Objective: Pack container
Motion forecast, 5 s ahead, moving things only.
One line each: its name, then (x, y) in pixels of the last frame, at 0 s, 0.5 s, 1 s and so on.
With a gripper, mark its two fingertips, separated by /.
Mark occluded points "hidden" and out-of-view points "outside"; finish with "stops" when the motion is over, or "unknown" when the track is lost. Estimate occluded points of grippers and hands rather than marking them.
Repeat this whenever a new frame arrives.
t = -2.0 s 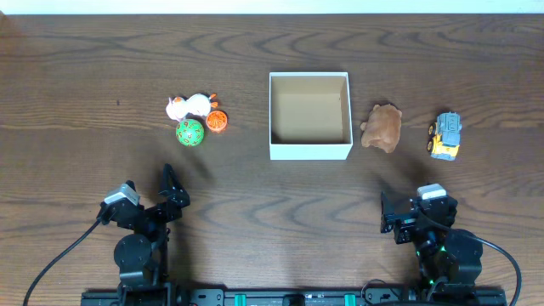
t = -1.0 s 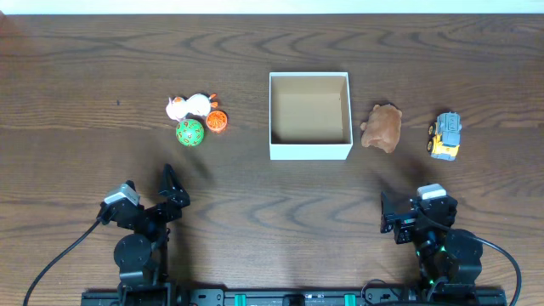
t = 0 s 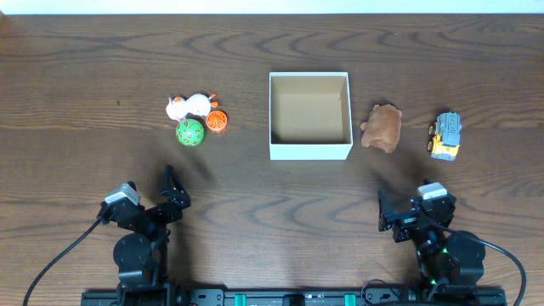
brown plush animal: (382, 128) (382, 128) (382, 128) (382, 128) (380, 130) (377, 116) (344, 66) (299, 93) (294, 102) stops
robot's left gripper: (132, 181)/(168, 167) (126, 170)/(164, 151) (124, 138)/(165, 118) (129, 139)/(169, 121) stops
robot's right gripper: (381, 192)/(424, 182) (389, 171)/(434, 163) (385, 118)/(427, 111) (382, 111)/(419, 112) (370, 126)/(393, 128) (387, 123)/(389, 123) (330, 66)/(334, 65) (297, 98)/(300, 98) (284, 104)/(298, 102) (277, 103)/(302, 98) (337, 77)/(375, 76)

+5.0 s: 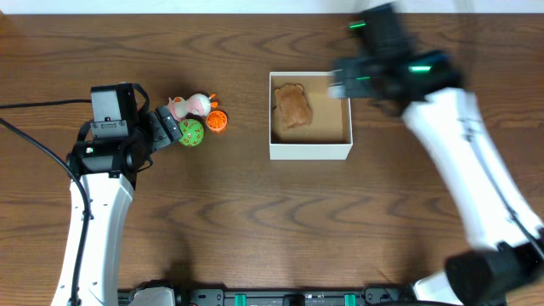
yellow and grey toy truck: hidden (445, 135) (445, 135) (445, 135) (447, 138) (436, 133) (350, 78) (319, 88) (316, 97) (319, 100) (321, 101)
robot's right gripper: (337, 77)/(375, 76) (464, 100)/(501, 118) (438, 123)/(470, 136) (438, 133)/(466, 143) (442, 136)/(460, 143) (430, 127)/(446, 132) (343, 86)/(361, 82) (320, 95)/(331, 81) (323, 102)/(328, 86) (327, 105)/(332, 90) (324, 105)/(335, 75)

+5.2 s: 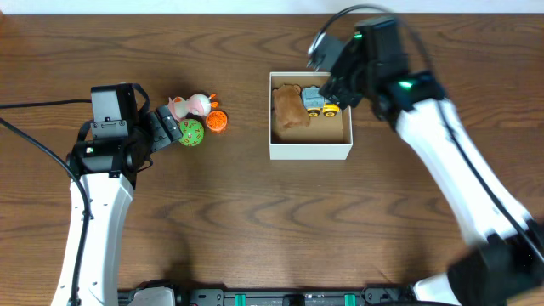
white toy duck: (191, 106) (191, 106) (191, 106) (191, 106) (191, 106) (193, 98) (230, 75) (297, 114) (297, 127) (292, 134) (293, 136)
robot's left gripper: (129, 139)/(169, 121) (130, 146)/(170, 127) (138, 136)/(180, 125) (147, 111)/(180, 97) (164, 117)/(187, 105) (173, 107)/(178, 104) (223, 70)/(226, 70) (289, 110)/(292, 110) (276, 126)/(281, 126) (271, 129)/(290, 125) (274, 131)/(302, 125)
robot's right gripper: (324, 83)/(346, 51) (410, 101)/(458, 107) (430, 103)/(471, 124) (429, 106)/(470, 128) stops

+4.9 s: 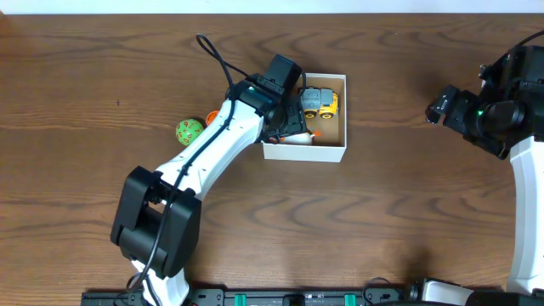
green patterned ball: (190, 133) (190, 133) (190, 133) (190, 132) (191, 129) (227, 108) (306, 105) hidden hidden (327, 144) (327, 144)
robot's left gripper: (272, 131)/(300, 125) (239, 110)/(273, 108) (169, 127)/(201, 124) (174, 137)/(203, 137) (181, 135)/(198, 135) (199, 100)/(215, 102) (308, 105)/(321, 112) (321, 133)/(335, 142) (303, 116)/(338, 139) (183, 92)/(227, 97) (190, 118)/(228, 121)

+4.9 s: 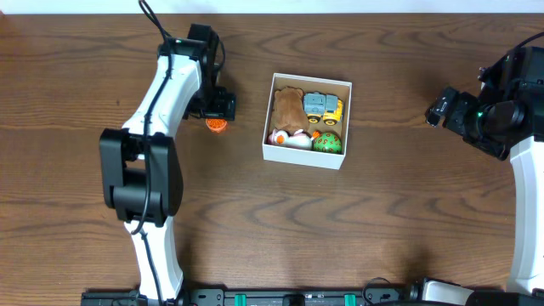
round orange toy: (217, 121) (217, 121) (216, 120) (216, 120) (216, 120) hidden hidden (314, 127) stops
robot's left gripper: (188, 116)/(226, 119) (198, 120)/(233, 124) (202, 124)/(231, 128) (206, 125)/(227, 128) (203, 116)/(222, 118) (247, 97)/(268, 105) (306, 118)/(322, 128) (283, 119)/(311, 137) (177, 92)/(230, 107) (100, 123)/(163, 120) (100, 123)/(163, 119)
robot's right gripper: (428, 112)/(469, 133) (428, 112)/(469, 133) (428, 112)/(469, 133) (428, 112)/(469, 134) (428, 113)/(469, 135) (428, 113)/(469, 135) (428, 113)/(469, 135) (428, 114)/(468, 135) (413, 99)/(455, 106) (415, 146)/(470, 121) (416, 158)/(473, 131)

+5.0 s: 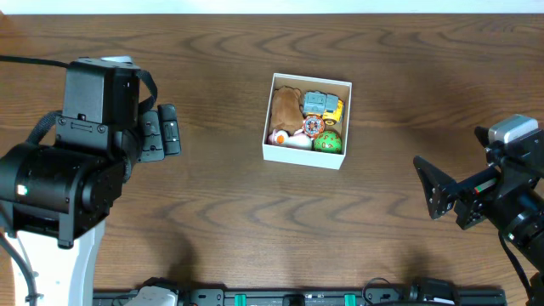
robot's left gripper: (100, 123)/(163, 119) (100, 123)/(163, 119) (100, 123)/(163, 119) (100, 123)/(163, 119) (100, 123)/(163, 119) (100, 123)/(163, 119) (84, 123)/(150, 114) (65, 155)/(126, 135) (91, 176)/(145, 159) (106, 192)/(156, 177) (126, 196)/(171, 183)
robot's right gripper: (416, 158)/(473, 131) (417, 157)/(476, 133) (372, 199)/(414, 175) (372, 205)/(413, 187) stops

